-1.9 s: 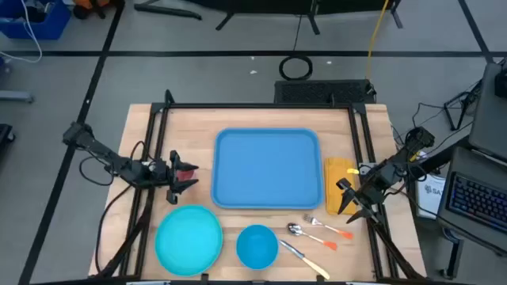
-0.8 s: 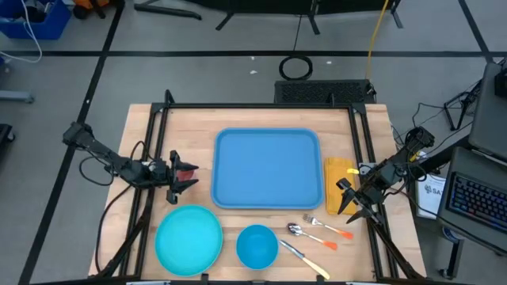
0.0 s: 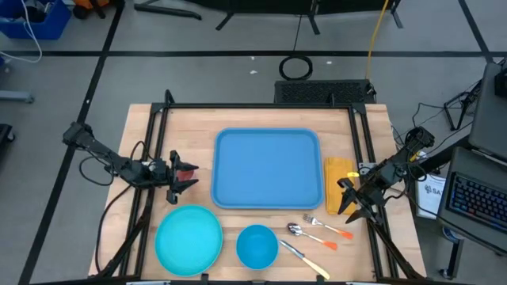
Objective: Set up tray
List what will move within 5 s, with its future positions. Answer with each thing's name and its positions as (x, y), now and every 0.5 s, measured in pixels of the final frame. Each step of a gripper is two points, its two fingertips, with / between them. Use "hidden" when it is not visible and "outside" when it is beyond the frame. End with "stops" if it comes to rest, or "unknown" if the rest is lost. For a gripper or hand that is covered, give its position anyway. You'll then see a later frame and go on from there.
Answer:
robot's left gripper: (199, 168)/(199, 181) (199, 168)/(199, 181) (199, 168)/(199, 181) (199, 168)/(199, 181) (199, 168)/(199, 181) (195, 168)/(193, 181) (201, 172)/(199, 181) (187, 172)/(190, 182) (190, 178)/(192, 190) (181, 172)/(185, 184) (179, 173)/(183, 183)
robot's right gripper: (344, 225)/(337, 217) (366, 212)/(356, 204) (374, 207)/(364, 198) (346, 210)/(338, 201) (295, 182)/(295, 172) (288, 173)/(289, 164) (291, 177)/(291, 168) stops

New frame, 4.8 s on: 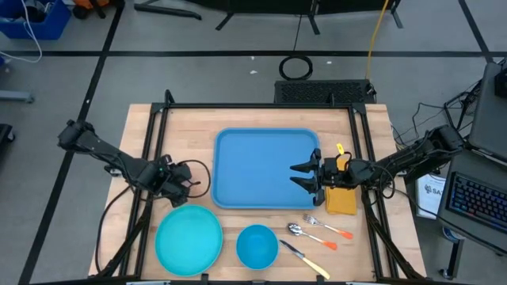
pink cup: (185, 173) (184, 172) (186, 170) (199, 160) (227, 151) (254, 144) (265, 142) (258, 139) hidden hidden (228, 141)
robot's left gripper: (179, 173)/(182, 184) (181, 176)/(183, 181) (184, 178)/(184, 179) (199, 168)/(199, 169) (225, 157)/(225, 157) (253, 148)/(254, 149) (267, 144)/(267, 144) (251, 143)/(251, 143) (241, 145)/(241, 145) (227, 140)/(227, 141) (227, 143)/(227, 143)
robot's right gripper: (290, 177)/(290, 168) (290, 177)/(290, 168) (290, 177)/(290, 168) (290, 177)/(290, 168) (290, 177)/(290, 168) (292, 184)/(291, 174) (301, 200)/(297, 190) (301, 203)/(298, 193) (301, 204)/(297, 193) (301, 204)/(297, 193) (299, 198)/(296, 188)

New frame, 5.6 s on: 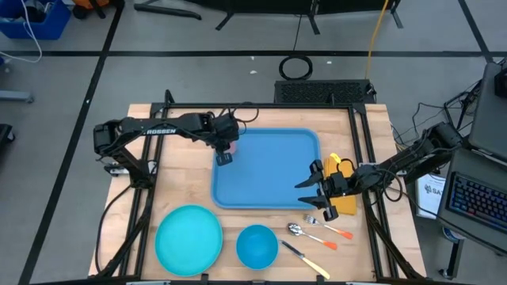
teal plate: (189, 240) (189, 240) (189, 240) (189, 240) (189, 240) (189, 240) (189, 240) (189, 239) (192, 239) (198, 234) (196, 224)
robot's left gripper: (227, 145)/(228, 146) (227, 144)/(228, 147) (227, 141)/(229, 148) (228, 142)/(230, 150) (220, 177)/(220, 186) (205, 215)/(205, 225) (203, 246)/(200, 256) (199, 266)/(197, 275) (199, 267)/(197, 277) (198, 265)/(197, 269) (196, 261)/(196, 261)
robot's right gripper: (298, 198)/(295, 187) (298, 198)/(295, 187) (298, 198)/(295, 187) (296, 193)/(294, 182) (293, 189)/(293, 179) (294, 189)/(293, 179) (292, 185)/(292, 175) stops

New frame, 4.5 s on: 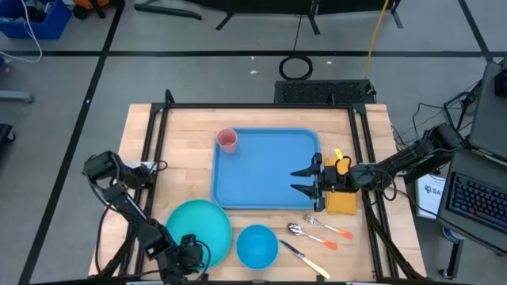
teal plate: (198, 234) (196, 224) (193, 215) (187, 215) (184, 219) (184, 219) (197, 210) (217, 197) (237, 183) (259, 173) (271, 168)
blue tray: (267, 168) (267, 168) (267, 168) (267, 168) (267, 168) (267, 168) (269, 167) (272, 164) (274, 162) stops
robot's left gripper: (198, 265)/(197, 269) (196, 261)/(196, 261) (200, 247)/(200, 247) (201, 239)/(201, 240) (199, 243)/(198, 255) (197, 239)/(197, 254) (196, 243)/(196, 244) (200, 234)/(200, 234) (222, 209)/(222, 209) (250, 198)/(250, 198) (259, 185)/(259, 186)

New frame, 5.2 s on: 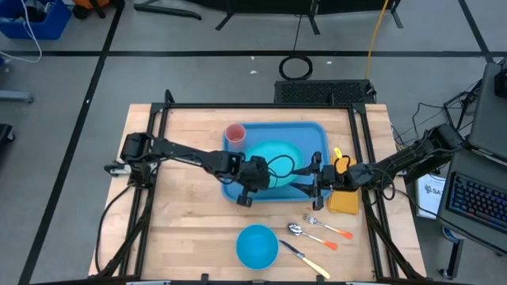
blue bowl: (257, 246) (257, 246) (257, 246) (257, 246) (257, 246) (257, 246) (257, 245) (258, 244) (251, 231) (255, 185) (258, 165)
robot's left gripper: (261, 186)/(261, 187) (260, 187)/(260, 189) (259, 187)/(258, 190) (259, 183)/(257, 192) (249, 187)/(247, 197) (236, 230)/(231, 240) (240, 239)/(235, 249) (243, 242)/(237, 252) (241, 247)/(241, 247) (249, 209)/(249, 209) (259, 171)/(259, 171)

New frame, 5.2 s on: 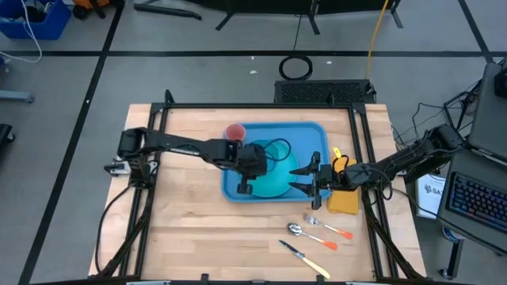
robot's left gripper: (258, 174)/(258, 174) (260, 175)/(260, 176) (261, 176)/(261, 177) (261, 176)/(261, 179) (260, 172)/(259, 175) (246, 195)/(245, 198) (234, 223)/(233, 227) (228, 236)/(226, 239) stops
robot's right gripper: (289, 182)/(289, 173) (289, 182)/(289, 172) (288, 181)/(289, 172) (288, 181)/(289, 172) (288, 181)/(289, 172) (290, 183)/(292, 173) (297, 187)/(299, 178) (326, 195)/(330, 187) (340, 209)/(343, 201) (337, 212)/(340, 204) (341, 208)/(343, 203)

